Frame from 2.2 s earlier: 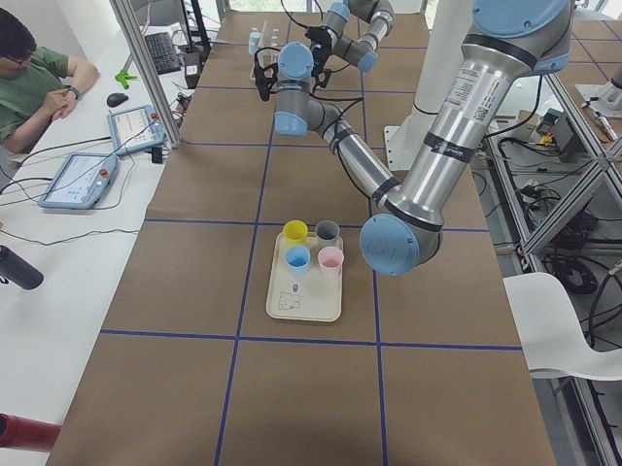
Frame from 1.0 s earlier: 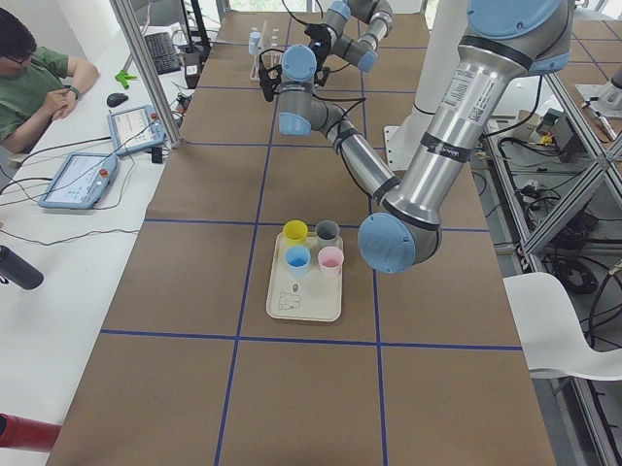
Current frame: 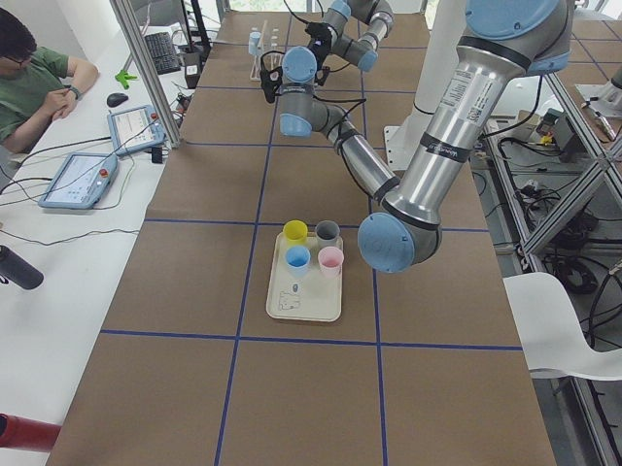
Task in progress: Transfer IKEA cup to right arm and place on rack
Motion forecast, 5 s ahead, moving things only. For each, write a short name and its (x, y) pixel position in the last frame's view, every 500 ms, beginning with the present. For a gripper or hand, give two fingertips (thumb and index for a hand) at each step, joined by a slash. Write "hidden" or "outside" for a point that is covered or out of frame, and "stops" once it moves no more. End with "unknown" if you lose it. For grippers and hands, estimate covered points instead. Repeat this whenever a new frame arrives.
cream white cup: hidden hidden hidden hidden hidden (275, 72) (276, 51) (277, 30) (277, 13) (275, 8) (274, 16)
human hand on the left: (65, 92)/(70, 98) (65, 92)/(70, 98) (65, 92)/(70, 98) (65, 92)/(70, 98) (66, 90)/(71, 96) (67, 89)/(71, 95) (67, 89)/(71, 95) (66, 89)/(70, 95) (64, 90)/(68, 96) (53, 97)/(57, 103) (32, 115)/(37, 123)
robot's left gripper: (297, 91)/(297, 91) (297, 92)/(297, 92) (298, 92)/(298, 91) (298, 93)/(297, 91) (295, 111)/(291, 88) (281, 163)/(282, 134) (276, 218)/(282, 189) (277, 245)/(287, 216) (277, 252)/(288, 224) stops
robot's right gripper: (308, 93)/(287, 82) (308, 92)/(287, 82) (305, 93)/(288, 84) (304, 93)/(288, 85) (297, 93)/(282, 84) (282, 82)/(268, 72) (284, 57)/(272, 47) (284, 32)/(272, 23) (285, 10)/(274, 5) (280, 2)/(270, 2) (279, 11)/(269, 13)

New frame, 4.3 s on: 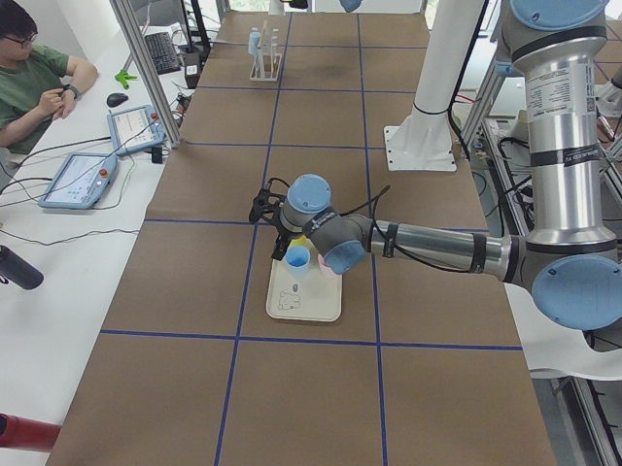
cream white cup: (276, 6) (274, 14) (273, 21) (273, 28) (274, 34) (274, 40) stops
human hand on the left: (60, 90)/(64, 96) (39, 108)/(44, 116) (18, 127)/(23, 136) (7, 136)/(13, 147) outside outside outside outside outside outside outside
human hand on the right: (58, 108)/(53, 118) (53, 110)/(51, 120) (47, 112)/(48, 122) (41, 113)/(44, 122) (35, 111)/(40, 120) (30, 109)/(35, 118) (28, 107)/(34, 116) (31, 106)/(37, 115) (39, 104)/(44, 113) (44, 103)/(49, 112) outside
robot's right gripper: (282, 1)/outside (280, 8)/(270, 10) (278, 16)/(268, 18) (276, 21)/(266, 24) (277, 27)/(268, 30) (278, 31)/(268, 34) (281, 32)/(267, 37) (277, 33)/(263, 37) (281, 43)/(266, 38) (285, 57)/(270, 41) (293, 71)/(279, 57)

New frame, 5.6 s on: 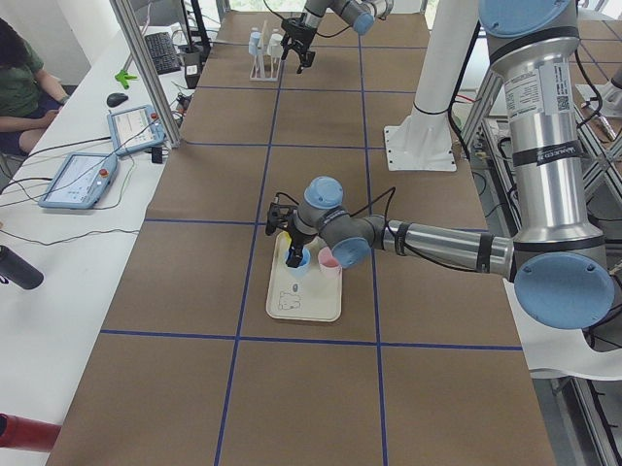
blue cup: (297, 261) (297, 261) (297, 261) (297, 261) (297, 261) (292, 258) (284, 254) (273, 208) (270, 163) (277, 126) (285, 89)
robot's left gripper: (289, 263)/(293, 237) (293, 268)/(295, 248) (297, 272)/(298, 260) (297, 273)/(298, 263) (296, 271)/(297, 264) (297, 267)/(297, 267) (285, 261)/(285, 261) (273, 220)/(273, 220) (265, 154)/(265, 153) (278, 115)/(278, 115) (290, 93)/(290, 92)
robot's right gripper: (299, 75)/(285, 62) (299, 75)/(285, 62) (299, 75)/(285, 62) (300, 77)/(286, 64) (301, 77)/(286, 64) (301, 77)/(287, 64) (300, 78)/(286, 65) (295, 86)/(279, 74) (294, 95)/(276, 84) (298, 98)/(279, 88) (304, 97)/(284, 87)

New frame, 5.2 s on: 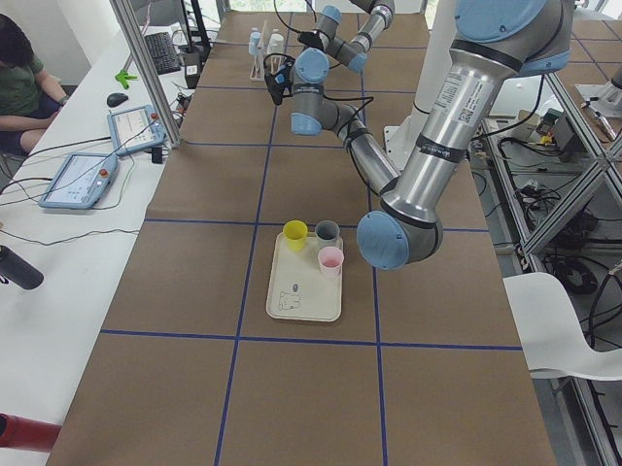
blue cup: (288, 77) (294, 78) (294, 79) (294, 79) (294, 79) (294, 79) (294, 79) (294, 79) (288, 77) (282, 76) (275, 68)
robot's left gripper: (293, 90)/(292, 89) (298, 93)/(298, 92) (299, 93)/(299, 92) (299, 93)/(299, 92) (299, 92)/(299, 92) (299, 92)/(299, 91) (299, 92)/(299, 91) (299, 92)/(299, 91) (301, 98)/(296, 86) (297, 112)/(289, 86) (285, 156)/(281, 130)
robot's right gripper: (305, 96)/(284, 87) (306, 94)/(285, 84) (308, 93)/(286, 83) (308, 93)/(286, 83) (306, 93)/(286, 82) (306, 93)/(286, 82) (306, 93)/(286, 82) (304, 93)/(287, 84) (302, 93)/(287, 84) (296, 90)/(281, 82) (279, 77)/(265, 67)

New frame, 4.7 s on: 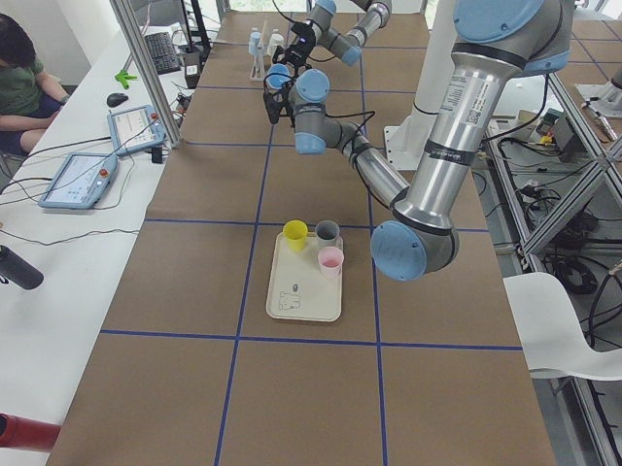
blue cup: (279, 76) (271, 61) (267, 46) (274, 31) (281, 15) (284, 5) (278, 12) (275, 17) (275, 22) (275, 27) (275, 31)
robot's left gripper: (291, 130)/(284, 104) (282, 181)/(279, 155) (279, 220)/(281, 192) (281, 234)/(285, 205) stops
robot's right gripper: (287, 86)/(273, 78) (276, 65)/(263, 54) (277, 39)/(265, 28) (284, 17)/(273, 9) (291, 2)/outside outside (283, 5)/(273, 7) (280, 11)/(271, 13) (280, 15)/(271, 18) (279, 19)/(270, 23) (278, 23)/(269, 26)

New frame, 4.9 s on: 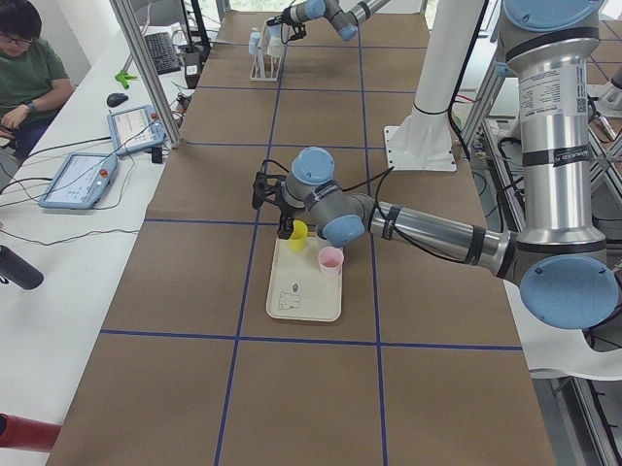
human hand on the left: outside outside outside (10, 130)/(14, 139) (16, 127)/(17, 137) (28, 123)/(28, 132) (60, 112)/(62, 119) (91, 102)/(96, 107) (99, 95)/(105, 99) (99, 89)/(106, 92) (99, 86)/(106, 88)
human hand on the right: (6, 116)/(2, 124) (17, 116)/(14, 123) (29, 115)/(25, 122) (40, 115)/(37, 121) outside outside outside (90, 84)/(94, 92) (93, 83)/(97, 91) stops
robot's left gripper: (280, 233)/(284, 204) (280, 233)/(284, 204) (280, 232)/(284, 203) (280, 232)/(284, 203) (279, 231)/(283, 202) (280, 237)/(284, 209) (280, 248)/(283, 223) (283, 249)/(286, 225) (286, 249)/(289, 228) (291, 249)/(294, 232) (294, 245)/(295, 239)
robot's right gripper: (278, 22)/(269, 26) (280, 23)/(268, 28) (279, 22)/(266, 26) (283, 34)/(269, 29) (289, 50)/(273, 36) (292, 56)/(278, 44) (300, 66)/(285, 58) (302, 69)/(286, 62) stops

